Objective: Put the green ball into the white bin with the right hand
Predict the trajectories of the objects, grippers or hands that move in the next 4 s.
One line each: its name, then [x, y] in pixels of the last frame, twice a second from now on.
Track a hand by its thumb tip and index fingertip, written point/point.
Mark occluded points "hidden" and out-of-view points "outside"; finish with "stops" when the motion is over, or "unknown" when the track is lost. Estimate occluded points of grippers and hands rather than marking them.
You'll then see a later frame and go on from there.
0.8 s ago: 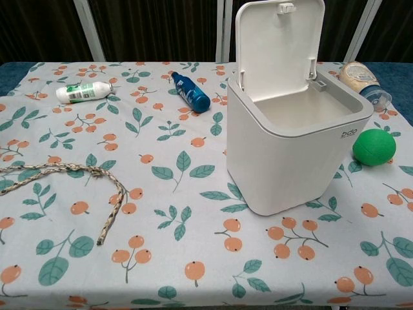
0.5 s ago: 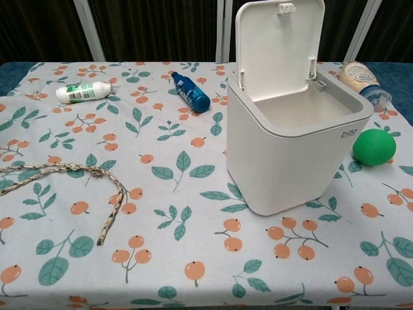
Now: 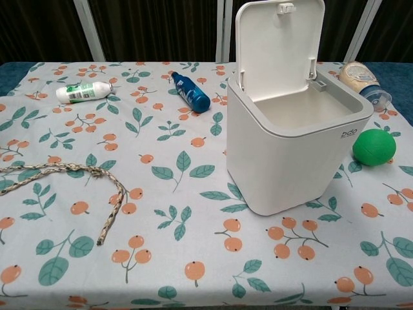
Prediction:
green ball: [374, 147] [374, 147] [374, 147] [379, 141] [401, 88] [388, 50] [313, 90] hidden hidden
black robot hand: outside [388, 165]/[367, 101] [384, 166]/[366, 116] [386, 160]/[368, 122] outside [379, 81]/[338, 26] [368, 90]/[328, 24] outside outside

